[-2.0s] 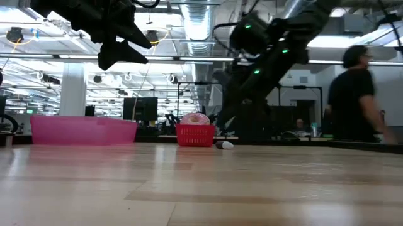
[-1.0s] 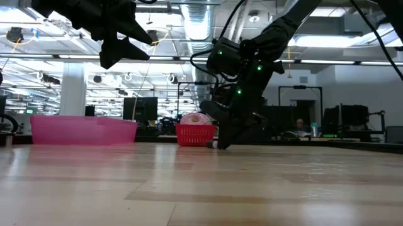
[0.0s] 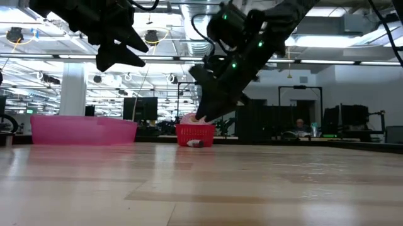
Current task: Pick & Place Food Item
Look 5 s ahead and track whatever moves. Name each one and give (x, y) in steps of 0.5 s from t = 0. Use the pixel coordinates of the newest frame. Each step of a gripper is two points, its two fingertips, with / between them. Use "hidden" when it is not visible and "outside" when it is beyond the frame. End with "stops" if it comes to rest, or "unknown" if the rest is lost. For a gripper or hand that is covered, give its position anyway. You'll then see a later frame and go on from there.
small black and white bottle: (195, 144) (196, 144) (196, 144) (196, 144) (196, 144) (196, 144) (196, 144) (196, 144) (183, 144) stops
robot's left gripper: (144, 65)/(147, 52) (145, 65)/(147, 52) (149, 60)/(151, 47) (147, 86)/(153, 74) (192, 103)/(192, 102) (196, 124)/(196, 124) (197, 135)/(197, 135) (195, 133)/(195, 133) (215, 145)/(215, 145) (202, 86)/(202, 86) (182, 67)/(185, 63)
robot's right gripper: (197, 118)/(205, 121) (194, 116)/(203, 122) (192, 113)/(201, 119) (209, 67)/(217, 77) (252, 19)/(259, 30) (259, 11)/(266, 23) (263, 6)/(270, 18) (267, 5)/(273, 17) outside/(276, 13) outside/(276, 9) outside/(268, 9)

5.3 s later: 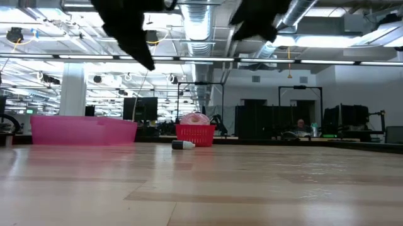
small black and white bottle: (183, 145) (183, 145) (183, 145) (183, 145) (183, 145) (183, 145) (183, 145) (182, 145) (183, 144) (212, 134) (297, 91)
robot's left gripper: (154, 69)/(153, 65) (110, 70)/(108, 64) (101, 75)/(98, 70) (98, 77)/(95, 71) (99, 76)/(96, 71) (100, 75)/(97, 70) (100, 75)/(98, 69) (100, 75)/(98, 69) (100, 75)/(98, 69) (104, 74)/(103, 70) (120, 69)/(120, 65)
robot's right gripper: (233, 24)/(234, 38) (195, 93)/(196, 99) (185, 127)/(188, 129) (185, 137)/(187, 139) (185, 138)/(187, 139) (186, 141)/(188, 142) (183, 149)/(185, 148) (184, 149)/(185, 149) (184, 148)/(185, 149) (215, 141)/(216, 141) (295, 94)/(294, 96)

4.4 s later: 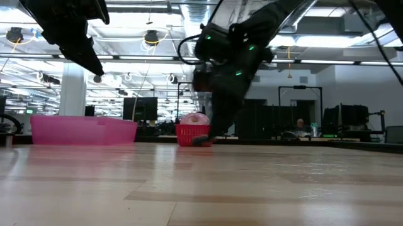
small black and white bottle: (201, 140) (286, 97) (331, 73) hidden hidden hidden hidden hidden hidden hidden hidden
robot's left gripper: (103, 75)/(102, 70) (117, 71)/(116, 67) (145, 56)/(147, 52) (161, 41)/(164, 33) (170, 35)/(174, 24) (172, 35)/(176, 23) (172, 35)/(176, 24) (170, 40)/(174, 28) stops
robot's right gripper: (206, 140)/(206, 141) (282, 102)/(281, 105) outside outside outside outside outside outside outside outside outside

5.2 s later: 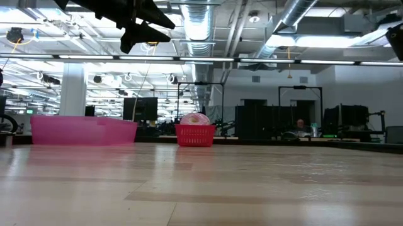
robot's left gripper: (170, 40)/(174, 28) (170, 39)/(174, 28) (170, 40)/(174, 28) (167, 44)/(171, 34) (135, 41)/(135, 36) (119, 39)/(119, 39) (103, 52)/(102, 52) (108, 64)/(108, 64) (109, 74)/(109, 74) stops
robot's right gripper: outside outside outside (364, 118)/(364, 118) (250, 54)/(250, 54) (243, 49)/(243, 49) (240, 65)/(240, 65) (267, 87)/(267, 87) (196, 56)/(196, 56) (273, 56)/(273, 56) (308, 55)/(308, 55)

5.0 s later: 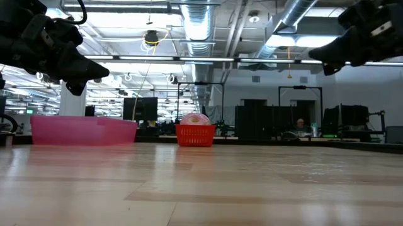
robot's right gripper: (308, 55)/(308, 55) (320, 58)/(320, 58) (319, 67)/(319, 67) (317, 71)/(317, 71) stops

